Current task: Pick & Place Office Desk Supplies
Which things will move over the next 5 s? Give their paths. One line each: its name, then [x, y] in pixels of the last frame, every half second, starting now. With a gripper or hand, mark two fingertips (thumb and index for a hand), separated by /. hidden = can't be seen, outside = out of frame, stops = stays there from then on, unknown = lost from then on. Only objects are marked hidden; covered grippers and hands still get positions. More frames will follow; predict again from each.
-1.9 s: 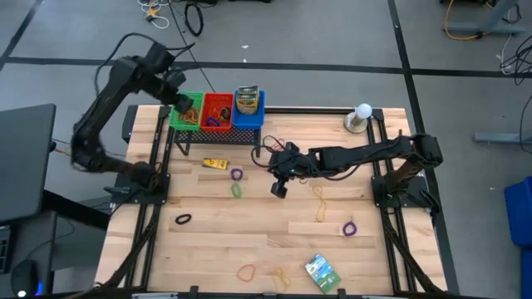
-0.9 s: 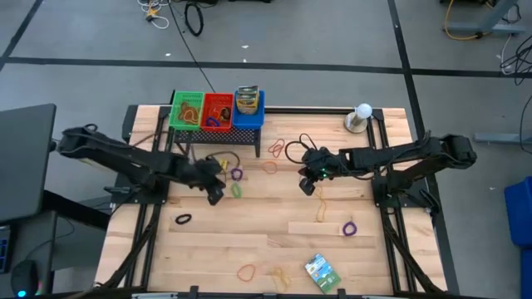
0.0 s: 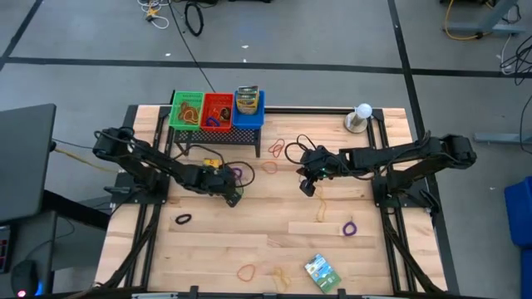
green hair tie: [236, 190] [233, 189] [221, 137] [221, 115] hidden hidden [218, 110] stops
robot's left gripper: [232, 185]/[236, 189] [234, 190]/[234, 190] [219, 139]/[220, 140] [221, 107]/[222, 108] [215, 101]/[222, 106] [221, 103]/[225, 107] [235, 134]/[235, 135] [243, 153]/[244, 154] [249, 161]/[249, 161] stops
robot's right gripper: [297, 172]/[297, 172] [297, 172]/[297, 172] [297, 172]/[297, 172] [294, 169]/[294, 169] [294, 169]/[294, 169] [294, 170]/[294, 170] [298, 174]/[298, 174] [305, 175]/[305, 175] [310, 178]/[310, 178] [319, 196]/[324, 194] [321, 200]/[325, 198]

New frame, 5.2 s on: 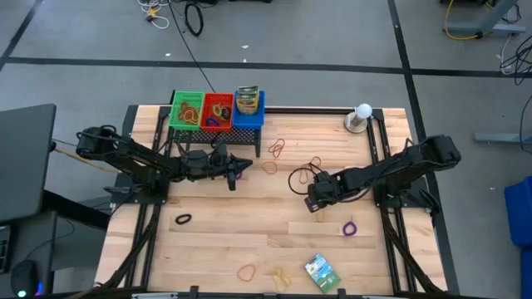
yellow rubber band: [320, 203] [320, 203] [304, 188] [275, 172] [267, 167] [265, 164] [248, 149] [218, 126] [195, 114] [190, 113] [190, 115]
robot's left gripper: [253, 162]/[253, 162] [253, 162]/[253, 163] [253, 162]/[253, 162] [258, 162]/[259, 166] [265, 161]/[266, 170] [265, 162]/[265, 167] [251, 150]/[251, 150] [200, 102]/[200, 102] [185, 94]/[185, 94] [179, 105]/[183, 106] [182, 113]/[190, 114]
robot's right gripper: [318, 202]/[322, 200] [321, 200]/[322, 199] [293, 190]/[293, 189] [272, 170]/[272, 170] [269, 167]/[269, 167] stops

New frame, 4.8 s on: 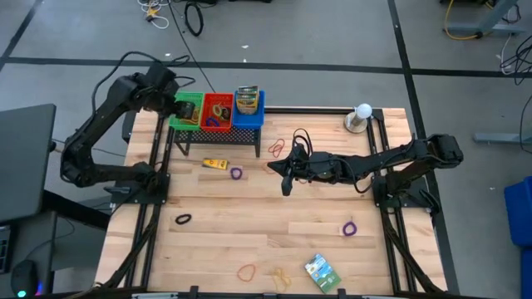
robot's left gripper: [180, 111]/[188, 113] [184, 103]/[192, 102] [180, 111]/[189, 113] [183, 105]/[192, 109] [212, 135]/[212, 136] [217, 185]/[217, 185] [211, 208]/[211, 208] [185, 225]/[185, 227] [182, 222]/[184, 226] [189, 226]/[189, 227] [208, 219]/[208, 221]
robot's right gripper: [268, 165]/[268, 164] [268, 166]/[268, 166] [267, 170]/[267, 169] [268, 171]/[268, 171] [278, 168]/[278, 168] [284, 166]/[284, 166] stops

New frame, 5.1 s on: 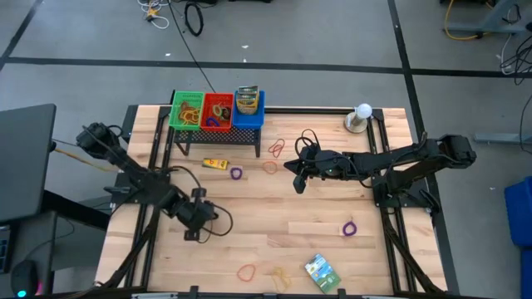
black hair tie: hidden [211, 217] [212, 217] [217, 189] [222, 161] hidden hidden hidden hidden [223, 118] [223, 118]
robot's left gripper: [209, 218]/[209, 221] [212, 210]/[211, 217] [213, 209]/[211, 215] [214, 212]/[214, 214] [224, 181]/[224, 181] [215, 102]/[216, 102] [225, 107]/[226, 108] [221, 112]/[222, 118] [212, 99]/[215, 106] [231, 140]/[231, 140] [239, 163]/[239, 163]
robot's right gripper: [284, 166]/[285, 164] [284, 166]/[285, 164] [284, 166]/[285, 164] [284, 166]/[285, 164] [284, 165]/[285, 163] [284, 165]/[285, 163] [284, 165]/[285, 163] [284, 165]/[285, 163] [285, 162]/[286, 161] [287, 159]/[288, 157] [300, 169]/[300, 169]

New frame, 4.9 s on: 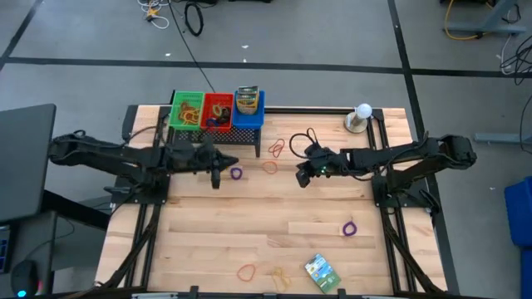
red rubber band: [277, 148] [277, 148] [277, 148] [277, 148] [277, 148] [277, 148] [277, 148] [277, 148] [278, 164] [278, 189] [270, 198]
robot's left gripper: [238, 158]/[238, 159] [241, 171]/[241, 172] [246, 176]/[246, 177] stops
robot's right gripper: [297, 167]/[298, 167] [300, 177]/[300, 176] [289, 171]/[292, 169] [286, 164]/[289, 161] [291, 164]/[292, 164] [287, 150]/[290, 148] [279, 148]/[285, 144] [280, 149]/[282, 148] [279, 154]/[279, 153] [278, 185]/[278, 185] [257, 192]/[257, 191]

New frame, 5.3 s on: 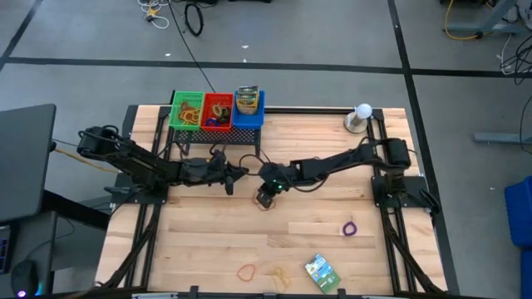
red rubber band: [263, 201] [261, 199] [261, 199] [261, 199] [262, 200] [261, 194] [256, 182] [233, 152] [204, 109] [188, 97] [190, 109]
hand on the left: outside outside outside outside outside outside [395, 27]/[390, 30] [410, 70]/[404, 72] [424, 119]/[417, 119] [479, 235]/[471, 231] [481, 250]/[475, 249]
hand on the right: outside outside outside outside outside outside [481, 34]/[485, 37] [496, 78]/[500, 81] outside outside outside
robot's left gripper: [249, 171]/[249, 171] [251, 163]/[251, 164] [261, 186]/[260, 186] [252, 196]/[251, 200] [261, 200]/[259, 207] [261, 204]/[260, 207] [257, 192]/[257, 192] [241, 157]/[241, 157] [210, 106]/[210, 106] [184, 99]/[184, 99] [187, 108]/[188, 108]
robot's right gripper: [259, 191]/[260, 188] [271, 182]/[272, 180] [287, 185]/[287, 185] [292, 184]/[293, 184] [292, 184]/[293, 184] [293, 184]/[293, 184] [293, 184]/[293, 183] [292, 177]/[293, 176] stops

